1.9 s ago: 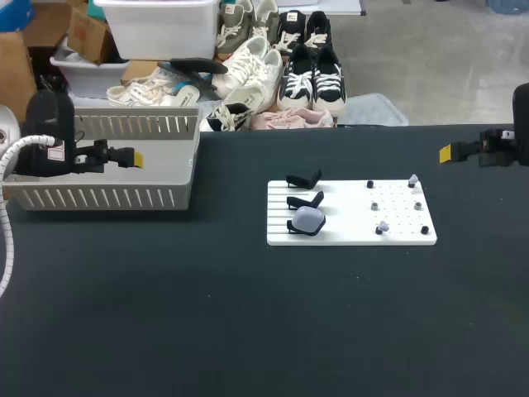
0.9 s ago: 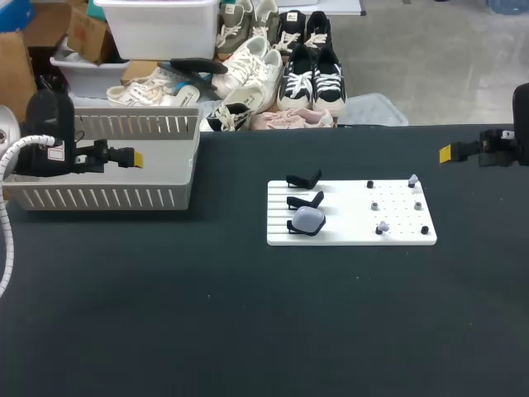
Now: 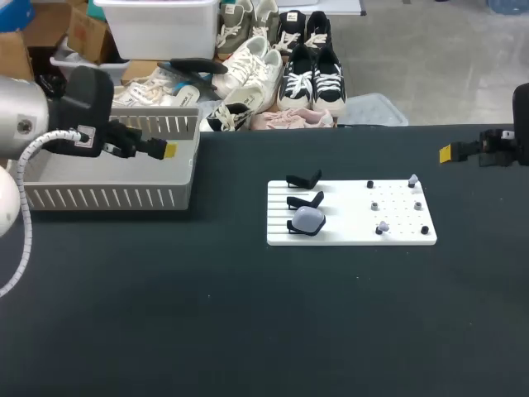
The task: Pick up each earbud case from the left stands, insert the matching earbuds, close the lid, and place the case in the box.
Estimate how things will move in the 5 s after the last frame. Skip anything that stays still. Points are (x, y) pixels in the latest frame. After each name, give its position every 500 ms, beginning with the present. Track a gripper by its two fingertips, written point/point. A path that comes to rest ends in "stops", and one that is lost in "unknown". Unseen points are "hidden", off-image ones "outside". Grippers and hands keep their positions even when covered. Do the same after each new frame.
robot's left gripper: (138, 137)/(172, 150) (168, 130)/(187, 158) (207, 141)/(212, 174) (240, 166)/(239, 200) (261, 179)/(260, 215) (270, 194)/(269, 221) (276, 201)/(275, 225) (287, 205)/(286, 230) (293, 210)/(292, 231) (296, 211)/(296, 229) (300, 213)/(300, 229)

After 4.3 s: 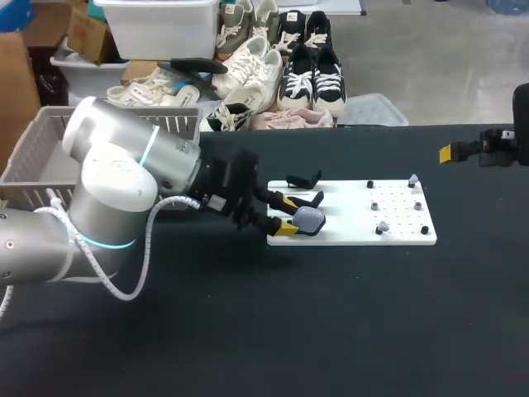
lavender earbud case: (308, 220) (308, 220) (308, 220) (307, 214) (306, 200) (308, 186) (309, 191) (309, 191) (317, 194) (327, 198) (327, 199)
robot's left gripper: (295, 211)/(294, 230) (298, 212)/(298, 229) (303, 214)/(302, 229) (304, 216)/(304, 225) (301, 197)/(300, 206) (305, 183)/(304, 195) (307, 188)/(306, 200) (305, 188)/(305, 200) (307, 189)/(307, 201) (324, 194)/(324, 208) (324, 195)/(324, 208)
robot's right gripper: (443, 157)/(479, 160) (443, 157)/(479, 160) (443, 157)/(479, 160) (443, 157)/(479, 160) (443, 157)/(479, 160) (443, 157)/(479, 160) (443, 157)/(479, 160) (443, 157)/(479, 160) (443, 157)/(479, 160) (434, 175)/(469, 173) (408, 196)/(442, 185)

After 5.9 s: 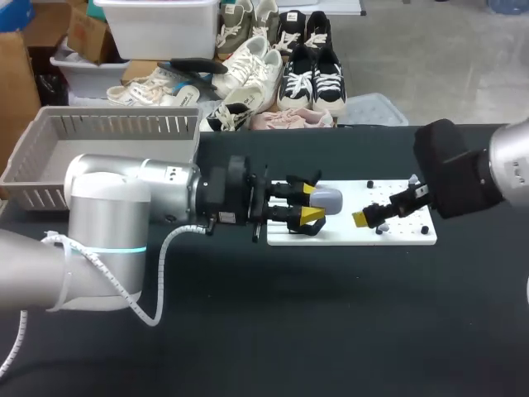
robot's right gripper: (358, 219)/(392, 202) (340, 217)/(375, 201) (333, 212)/(369, 198) (331, 211)/(368, 197) (332, 208)/(369, 195) (330, 181)/(367, 167) (378, 172)/(416, 151) (400, 177)/(444, 156) (399, 182)/(444, 160) (402, 182)/(429, 170) (405, 183)/(426, 175)

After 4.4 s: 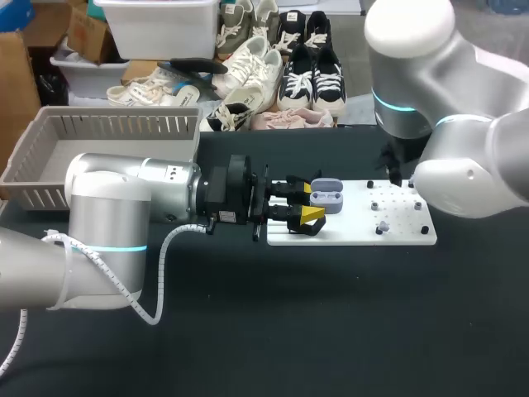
lavender earbud: (413, 179) (413, 179) hidden hidden hidden hidden hidden hidden hidden (420, 191) (422, 198)
robot's right gripper: (402, 181)/(428, 169) (405, 182)/(426, 174) (407, 184)/(426, 177) (408, 184)/(423, 178) (410, 183)/(421, 179) (410, 184)/(420, 180) (412, 184)/(418, 181) (416, 179)/(423, 176) (419, 182)/(427, 180) (417, 198)/(426, 196) (421, 205)/(429, 203)

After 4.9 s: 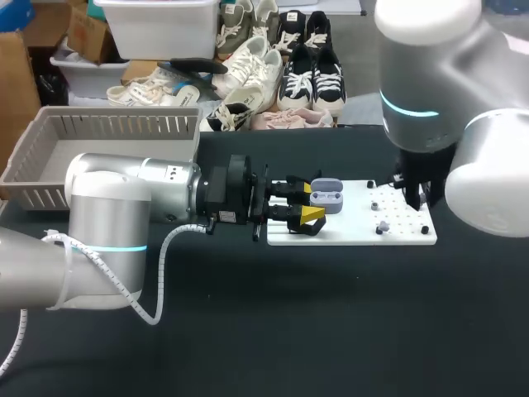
lavender earbud: (422, 198) (423, 194) (423, 190) (423, 186) (420, 186) (402, 183) (373, 184) (365, 183) (353, 184) (341, 186) (329, 187)
robot's right gripper: (420, 205)/(429, 202) (421, 205)/(429, 203) (425, 194)/(434, 193) (422, 193)/(432, 194) (421, 193)/(431, 193) (398, 187)/(408, 190) (370, 189)/(379, 191) (362, 188)/(372, 190) (349, 193)/(359, 194) (331, 195)/(341, 196) (327, 191)/(336, 193)

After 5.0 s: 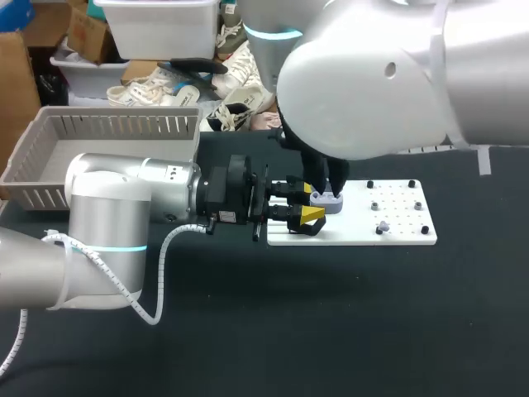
lavender earbud: (329, 187) (329, 188) (330, 189) (330, 190) (331, 193) (332, 195) stops
robot's right gripper: (327, 191)/(336, 193) (327, 191)/(336, 193) (329, 190)/(337, 192) (330, 193)/(338, 195) (331, 194)/(340, 196) (332, 197)/(340, 198) (328, 196)/(343, 199) (321, 185)/(341, 189) (344, 180)/(371, 186) (380, 177)/(421, 187) (386, 195)/(414, 205)

